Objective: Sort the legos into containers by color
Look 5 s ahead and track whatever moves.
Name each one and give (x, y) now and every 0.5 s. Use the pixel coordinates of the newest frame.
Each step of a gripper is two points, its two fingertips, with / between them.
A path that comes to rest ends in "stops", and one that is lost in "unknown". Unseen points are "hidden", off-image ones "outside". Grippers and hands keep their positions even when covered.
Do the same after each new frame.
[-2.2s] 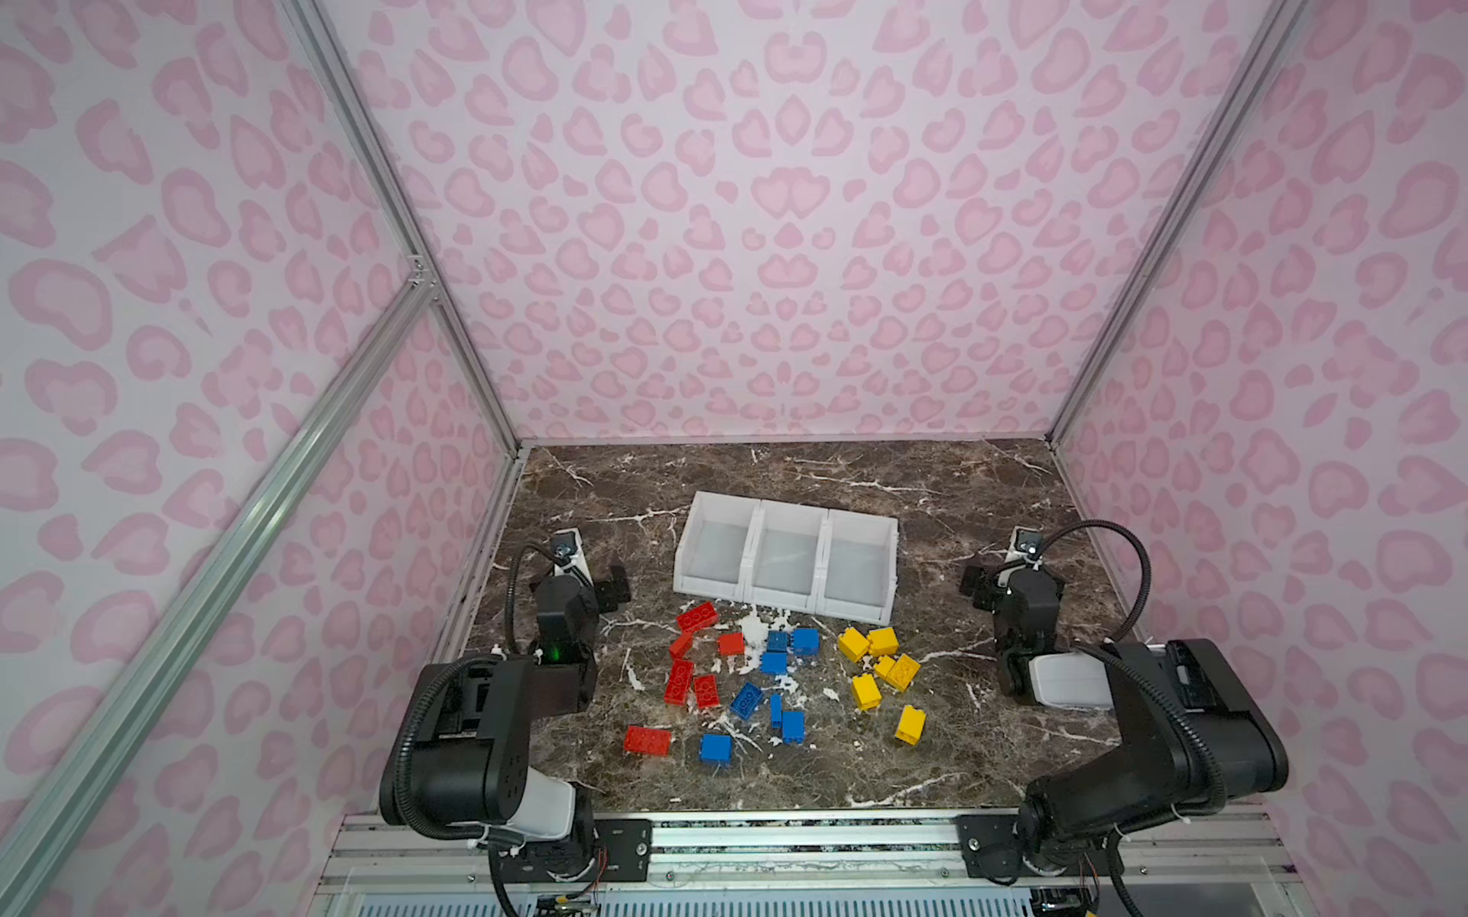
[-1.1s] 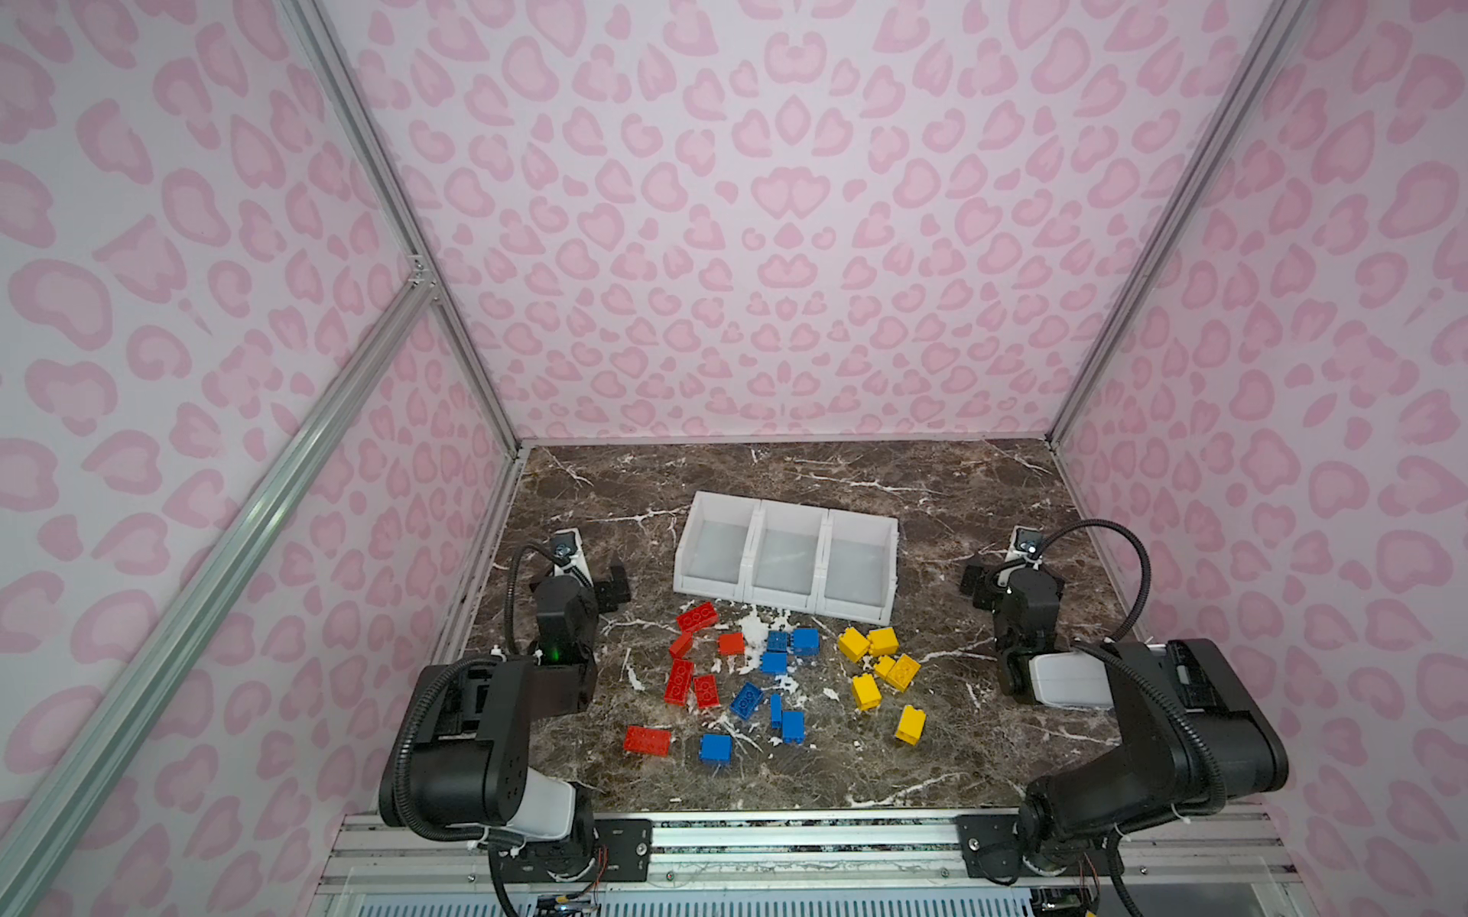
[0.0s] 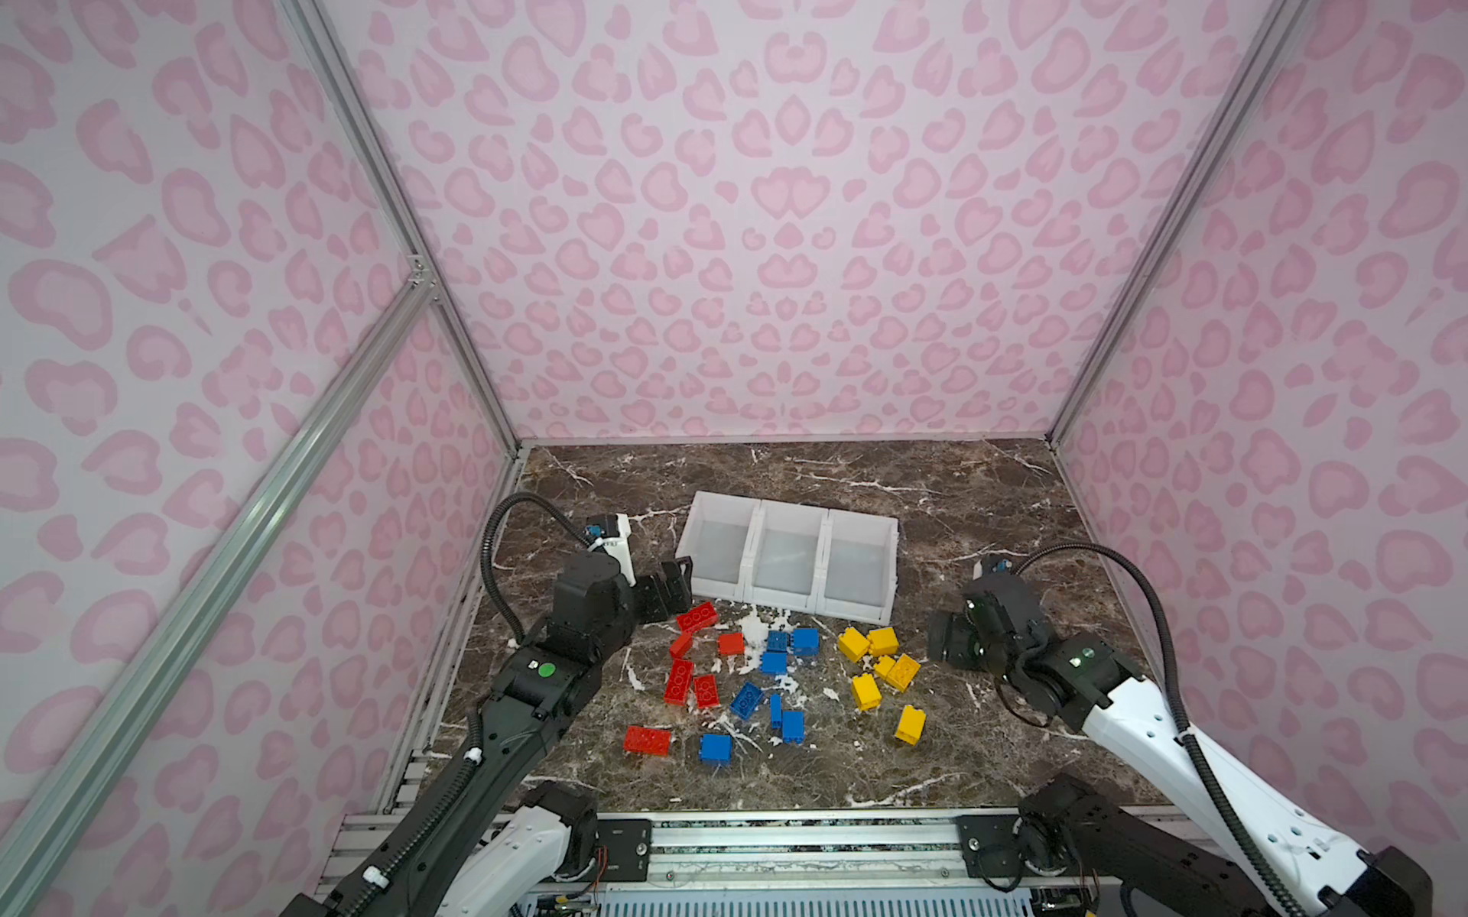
yellow lego brick: (911, 724) (911, 724) (911, 724) hidden hidden hidden (849, 555) stops
robot's left gripper: (635, 569)/(689, 561) (652, 594)/(706, 586) (655, 597)/(709, 589) (657, 603)/(711, 595) (655, 606)/(709, 596) (645, 607)/(699, 594) (647, 619)/(700, 604) (641, 634)/(693, 617) (628, 654)/(681, 636) (639, 671)/(685, 660) (653, 674)/(694, 670)
robot's right gripper: (930, 628)/(991, 637) (918, 697)/(970, 705) (898, 710)/(940, 717) (903, 718)/(930, 723) (903, 719)/(921, 722) (884, 592)/(902, 594) (835, 541)/(851, 541) (831, 545)/(860, 547) (838, 543)/(872, 545) (854, 569)/(891, 571) (871, 588)/(910, 593)

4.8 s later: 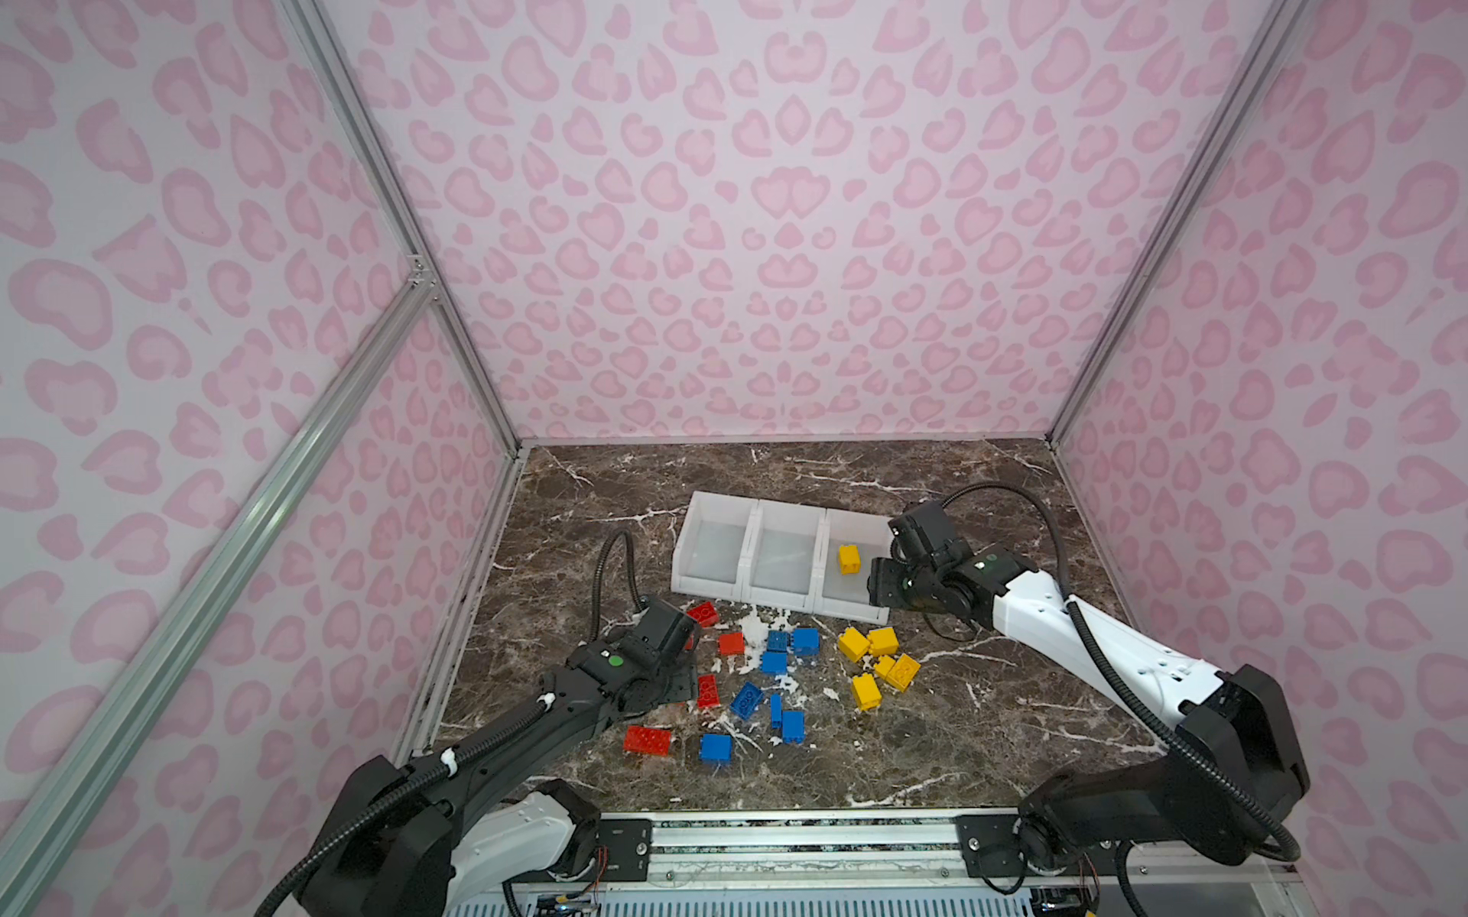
long red lego brick: hidden (679, 681) (679, 681) (684, 674) (700, 564) stops
robot's left gripper: (646, 680)/(690, 674) (662, 670)/(698, 667) (672, 669)/(694, 667) (675, 657)/(694, 655) (690, 547)/(708, 546) (698, 530)/(725, 529) (690, 543)/(722, 540) (687, 597)/(722, 593) (686, 607)/(722, 602) (686, 616)/(721, 610) (676, 624)/(712, 617)
robot's right gripper: (869, 585)/(908, 589) (868, 589)/(907, 595) (867, 592)/(906, 598) (868, 592)/(908, 599) (872, 590)/(911, 596) (887, 610)/(927, 617) (887, 611)/(928, 619) (875, 618)/(916, 624) (865, 632)/(906, 635) (831, 636)/(865, 630) (828, 635)/(856, 626)

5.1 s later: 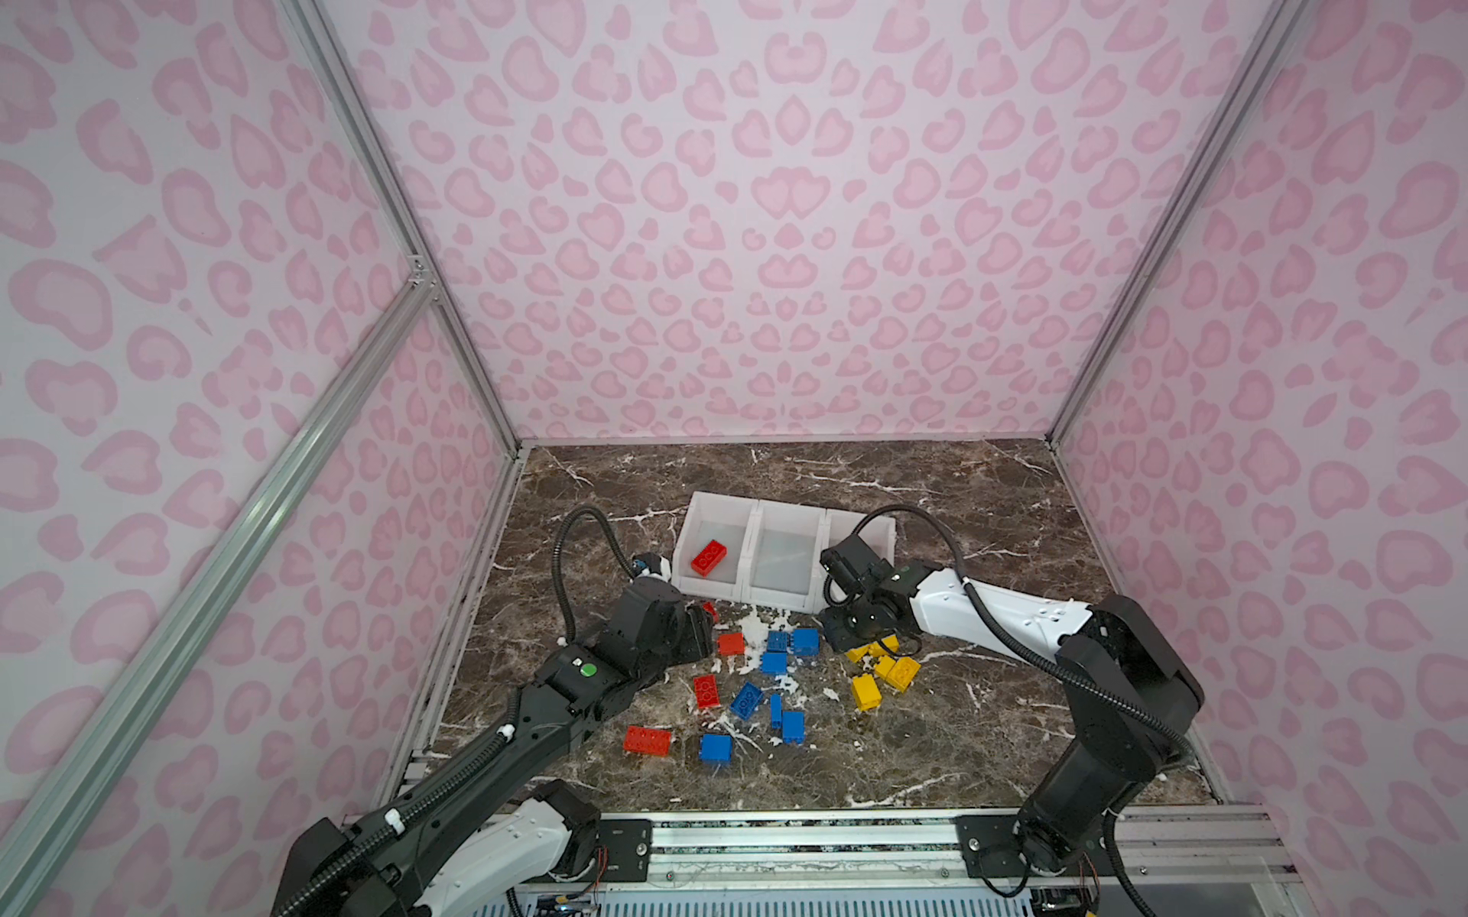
yellow lego brick: (853, 644) hidden hidden (855, 568) (860, 587) stops
narrow red lego brick: hidden hidden hidden hidden hidden hidden hidden (681, 644) hidden hidden (711, 564)
robot's left gripper: (675, 625)/(711, 618) (675, 627)/(711, 620) (670, 630)/(706, 623) (665, 638)/(702, 630) (665, 641)/(702, 633) (664, 639)/(703, 634) (662, 628)/(700, 631) (678, 628)/(705, 632) (684, 643)/(704, 646) (692, 644)/(701, 645) (714, 541)/(724, 542)
robot's right gripper: (827, 638)/(855, 628) (838, 649)/(857, 642) (833, 613)/(849, 608) (841, 558)/(857, 555) (838, 562)/(872, 555) (841, 577)/(877, 571) (859, 600)/(898, 600) stops

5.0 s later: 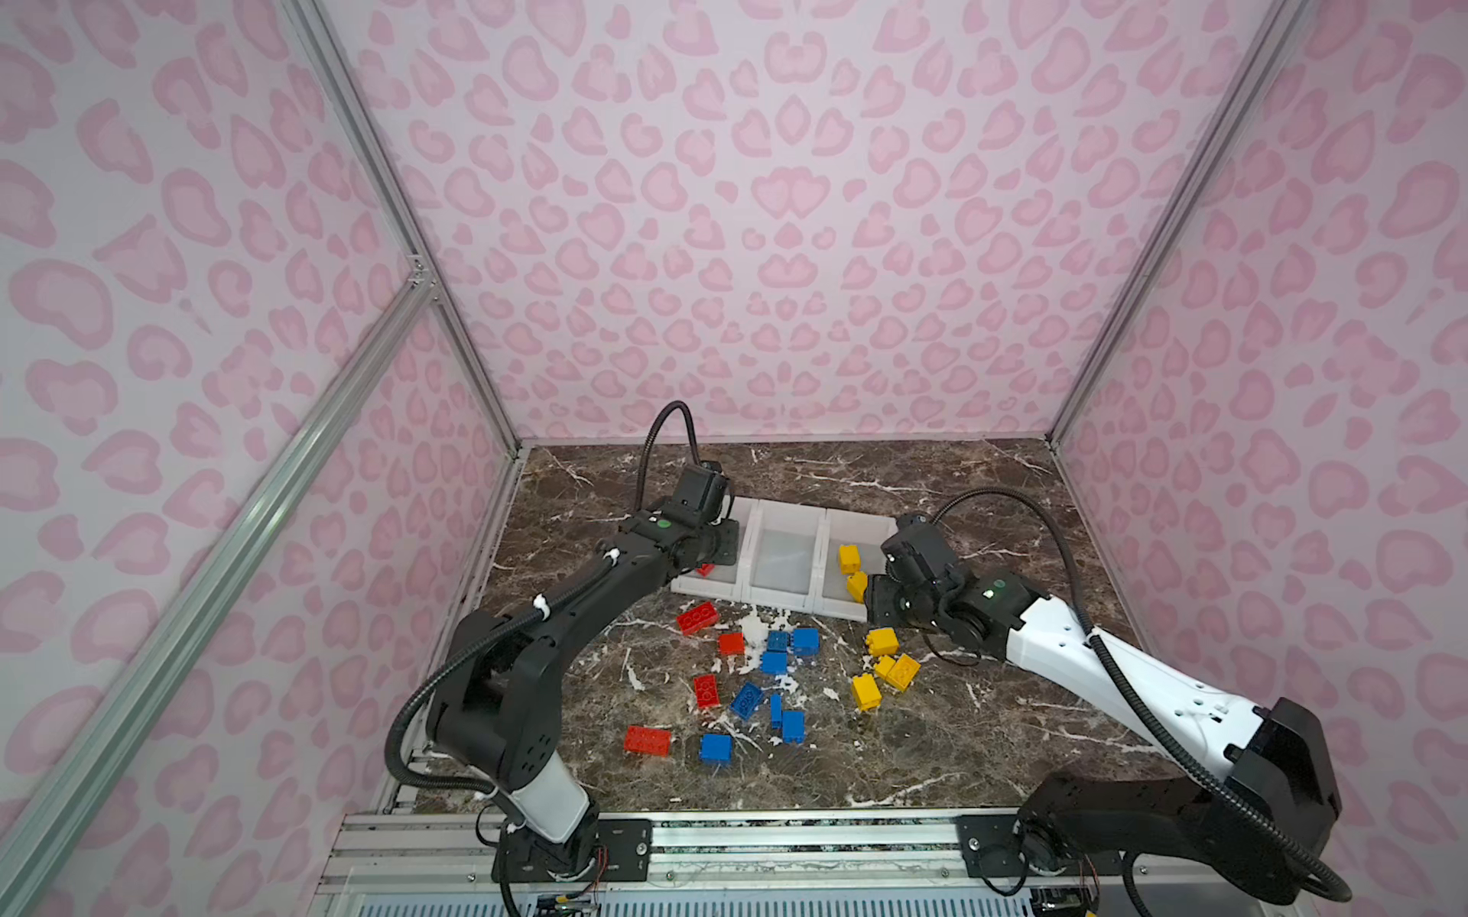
blue lego brick: (805, 640) (805, 640) (805, 640) (805, 640) (805, 640) hidden hidden hidden hidden hidden (773, 578)
robot's left gripper: (716, 538)/(725, 539) (723, 538)/(732, 539) (716, 544)/(734, 545) (717, 566)/(737, 566) (710, 578)/(732, 577) (694, 593)/(717, 591) (687, 613)/(710, 611) (683, 621)/(706, 619) (683, 621)/(706, 619) (680, 625)/(703, 624) (678, 632)/(702, 629)
robot's right gripper: (865, 597)/(902, 599) (874, 607)/(912, 609) (874, 607)/(914, 609) (859, 626)/(899, 624) (853, 643)/(891, 640) (810, 639)/(847, 635) (786, 636)/(822, 634) (796, 640)/(818, 640) (785, 622)/(807, 621) (773, 553)/(795, 552) (769, 551)/(804, 548)

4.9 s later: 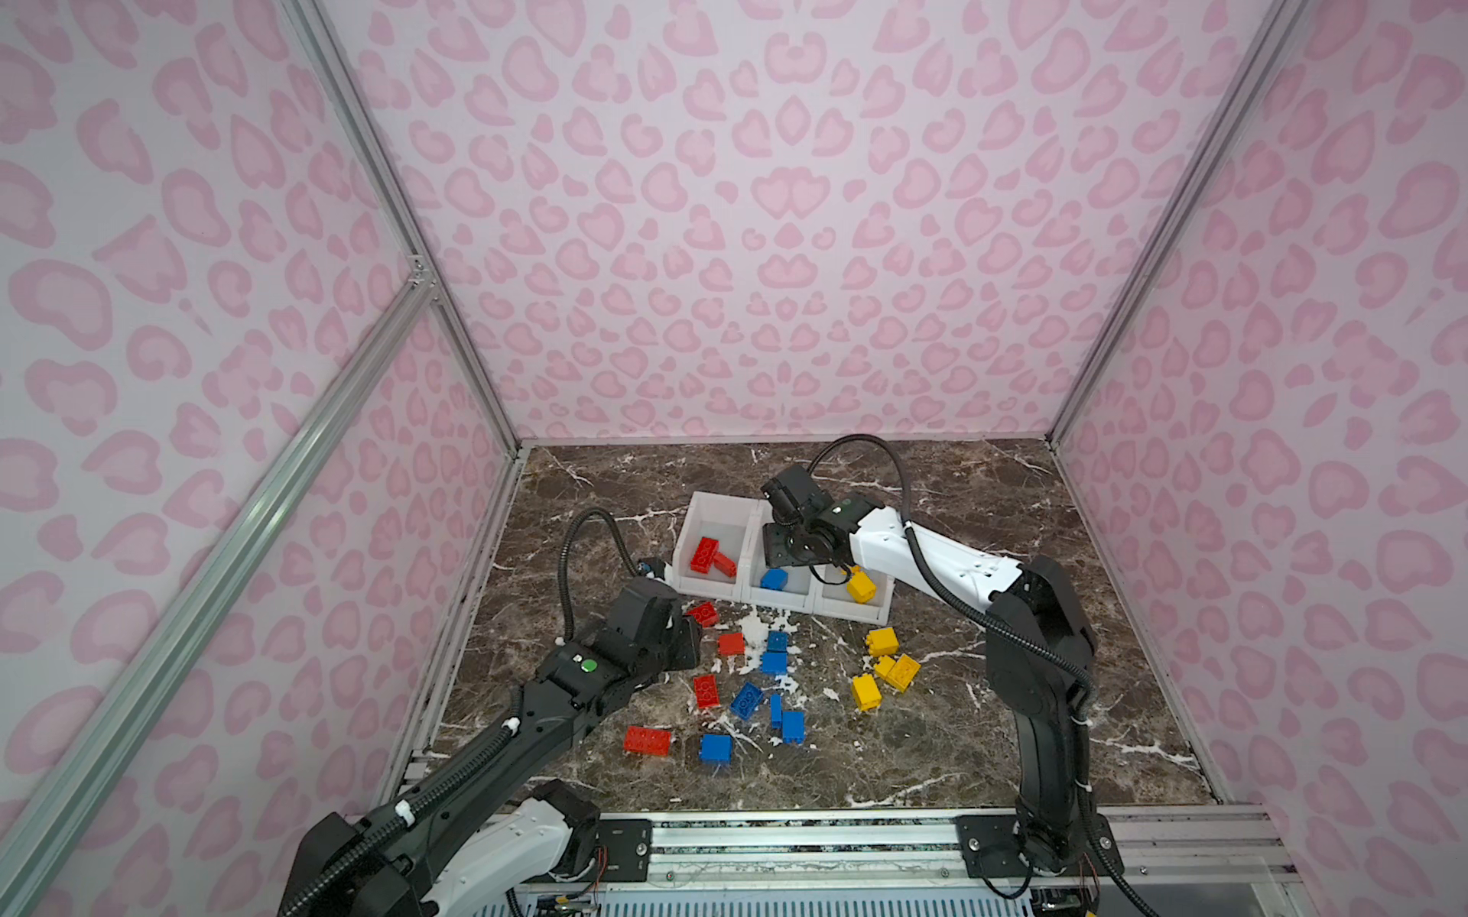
red lego brick: (707, 690) hidden hidden hidden hidden hidden hidden (729, 543) stops
robot's left gripper: (678, 632)/(702, 629) (675, 648)/(705, 645) (686, 683)/(719, 679) (700, 686)/(732, 684) (706, 684)/(722, 683) (703, 574)/(720, 573) (711, 533)/(727, 532) (705, 530)/(733, 527) (700, 537)/(728, 534) (685, 559)/(714, 554) (669, 594)/(698, 587)
robot's right gripper: (768, 550)/(803, 548) (779, 556)/(815, 555) (805, 579)/(842, 578) (813, 584)/(849, 584) (820, 588)/(856, 589) (830, 584)/(865, 586) (853, 600)/(889, 604) (854, 600)/(891, 604) (856, 606)/(893, 610) (855, 656)/(888, 656) (851, 679)/(873, 677)

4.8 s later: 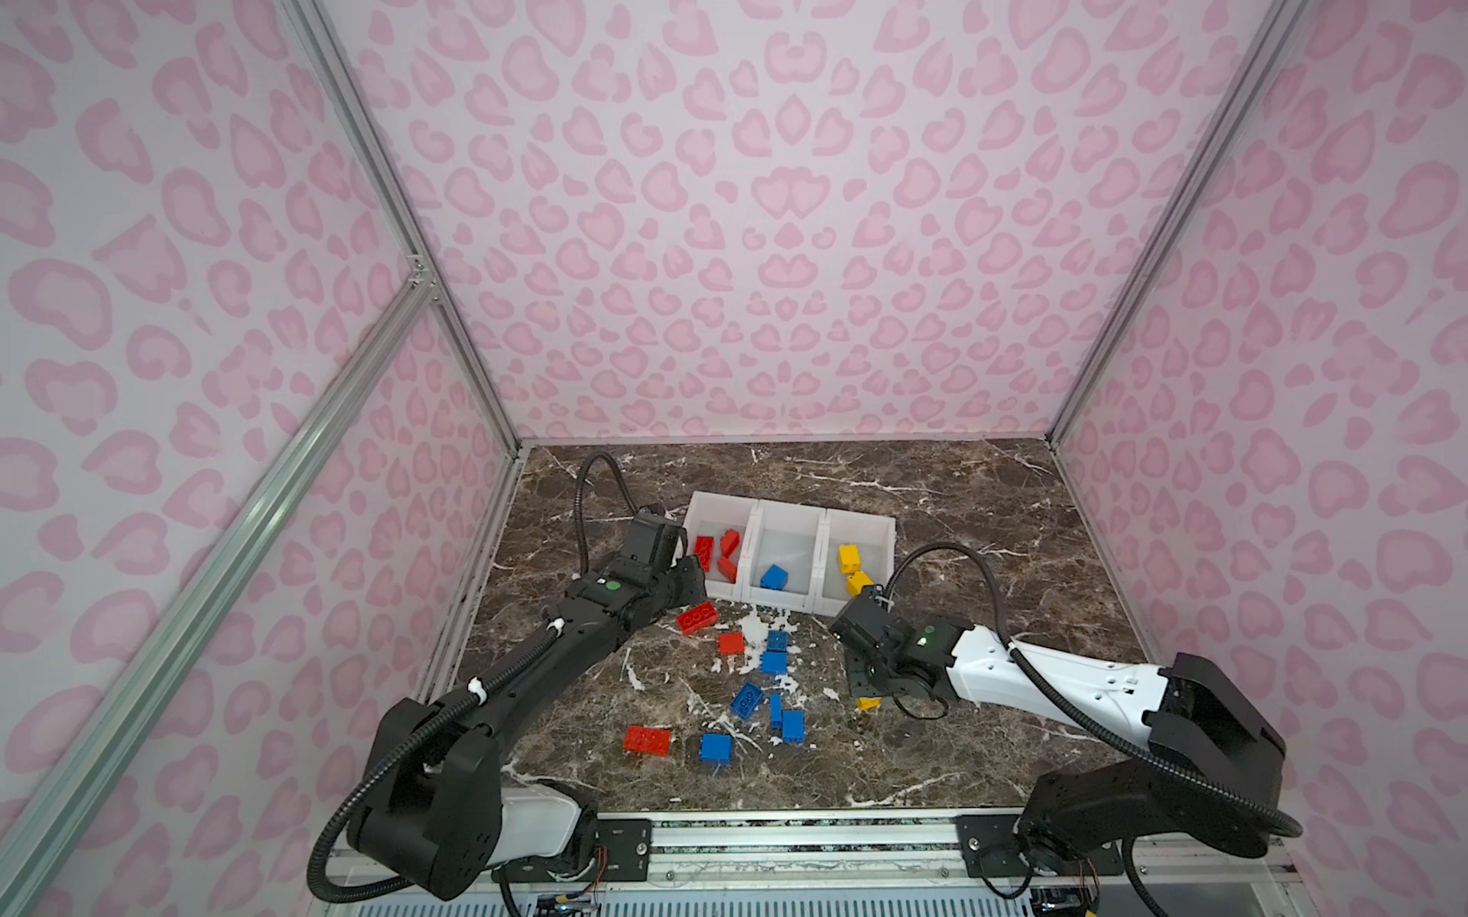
yellow lego brick: (865, 690) hidden hidden (840, 573) stops
robot's left gripper: (674, 581)/(703, 575) (669, 602)/(699, 594) (672, 603)/(702, 595) (673, 619)/(703, 611) (669, 630)/(700, 622) (682, 639)/(713, 634) (725, 661)/(756, 666) (741, 681)/(770, 692) (747, 688)/(763, 695) (778, 596)/(795, 602) (783, 541)/(809, 548)
robot's right gripper: (854, 675)/(879, 673) (855, 686)/(874, 685) (845, 624)/(862, 624) (836, 555)/(862, 555) (832, 553)/(864, 553) (835, 559)/(868, 560) (839, 568)/(871, 569) (842, 571)/(874, 573) (844, 576)/(876, 577) (850, 565)/(882, 566) (866, 579)/(900, 581)

